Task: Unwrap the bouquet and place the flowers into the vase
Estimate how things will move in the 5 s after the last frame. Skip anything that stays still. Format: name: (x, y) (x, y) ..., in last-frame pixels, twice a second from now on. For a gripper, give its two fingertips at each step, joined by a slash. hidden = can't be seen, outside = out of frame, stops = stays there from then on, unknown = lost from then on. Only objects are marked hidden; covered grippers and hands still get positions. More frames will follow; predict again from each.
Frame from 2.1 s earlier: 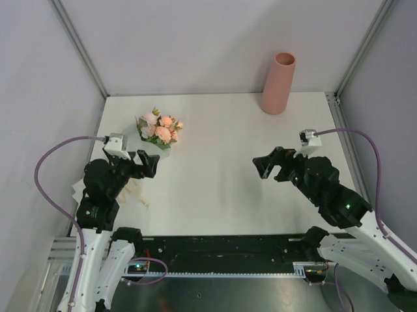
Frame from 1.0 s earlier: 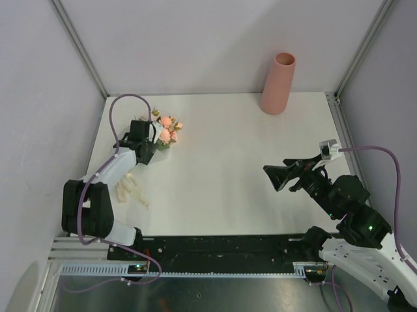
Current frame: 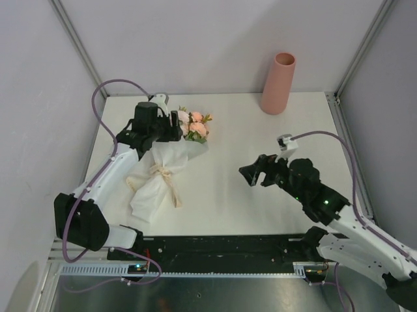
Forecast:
pink flower bouquet in white wrap: (171, 162) (171, 162) (171, 162) (171, 162) (171, 162) (166, 161) (165, 162) (171, 164) (175, 165) (176, 165) (179, 161)
cream ribbon: (160, 181) (160, 181) (160, 181) (160, 181) (159, 180) (153, 176) (153, 174) (162, 177) (168, 179) (172, 176) (177, 171)
robot's left gripper: (166, 132)/(182, 132) (141, 163)/(158, 160) (123, 180)/(132, 168) (130, 181)/(132, 168) (134, 174)/(134, 174) (129, 150)/(129, 150) (144, 148)/(144, 148) (161, 151)/(161, 151) (164, 152)/(166, 151) (154, 166)/(165, 161) (159, 189)/(170, 182)
robot's right gripper: (240, 169)/(256, 165) (205, 180)/(215, 177) (178, 174)/(186, 171) (182, 177)/(190, 174) (185, 177)/(194, 173) (184, 173)/(193, 170) (169, 171)/(176, 162) (159, 170)/(167, 159) (161, 161)/(161, 161) (168, 155)/(168, 155) (167, 151)/(167, 151)

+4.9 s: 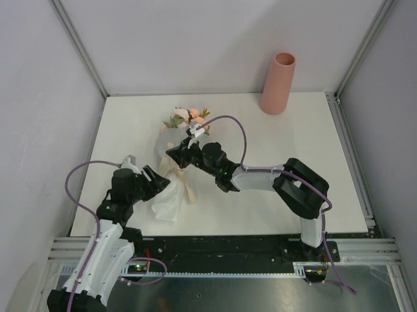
cream ribbon: (177, 171) (177, 171) (178, 170) (179, 168) (182, 158) (187, 152) (192, 157) (192, 172) (196, 175) (197, 169) (197, 168)
robot's left gripper: (158, 187)/(169, 180) (163, 191)/(172, 184) (170, 187)/(170, 187) (169, 189)/(169, 189) (167, 189)/(167, 189) (166, 190)/(166, 190) (166, 189)/(166, 189) (161, 186)/(167, 182) (158, 169)/(165, 165) (158, 179)/(165, 174) (159, 187)/(165, 182)
robot's right gripper: (167, 151)/(167, 151) (168, 150)/(168, 150) (169, 152)/(169, 152) (177, 134)/(177, 134) (200, 108)/(200, 108) (217, 104)/(217, 104) (228, 109)/(228, 109) (218, 151)/(227, 151) (192, 162)/(200, 158) (175, 176)/(182, 169) (173, 174)/(179, 167)

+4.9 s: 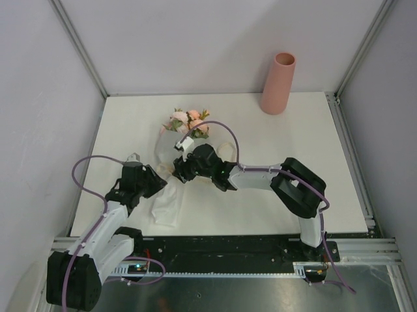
cream ribbon: (197, 168) (199, 168) (201, 168) (202, 168) (203, 168) (203, 168) (204, 165) (206, 164) stops
robot's left gripper: (159, 187)/(165, 182) (162, 186)/(162, 186) (161, 187)/(161, 187) (156, 171)/(163, 167) (163, 172)/(173, 166) (175, 163)/(175, 163) (181, 147)/(181, 147) (178, 143)/(183, 141) (163, 176)/(173, 171) (166, 190)/(175, 184) (170, 193)/(177, 188)
robot's right gripper: (173, 173)/(179, 166) (177, 170)/(177, 170) (176, 165)/(176, 165) (190, 174)/(190, 174) (192, 176)/(193, 175) (192, 177)/(195, 174) (188, 175)/(196, 168) (186, 178)/(193, 172) (189, 175)/(193, 172) (184, 159)/(186, 157) (177, 141)/(181, 138)

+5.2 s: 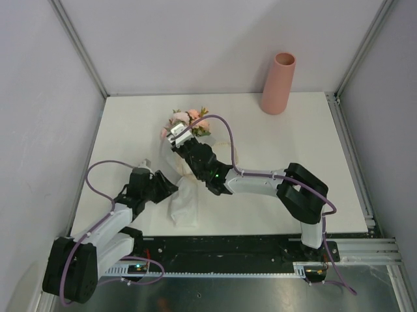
robot's right gripper: (178, 133)/(181, 131) (191, 128)/(202, 123) (194, 161)/(204, 156) (183, 180)/(191, 175) (193, 173)/(193, 173) (215, 171)/(218, 171) (195, 170)/(201, 167) (180, 175)/(184, 171) (183, 174)/(186, 172) stops

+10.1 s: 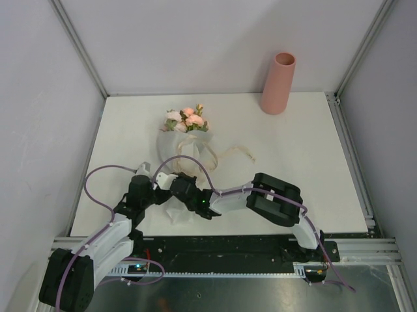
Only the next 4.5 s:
robot's right gripper: (182, 172)/(182, 172) (187, 161)/(187, 160) (185, 159)/(187, 157) (183, 176)/(184, 174) (180, 179)/(183, 176) (178, 174)/(182, 171) (179, 176)/(181, 173) stops

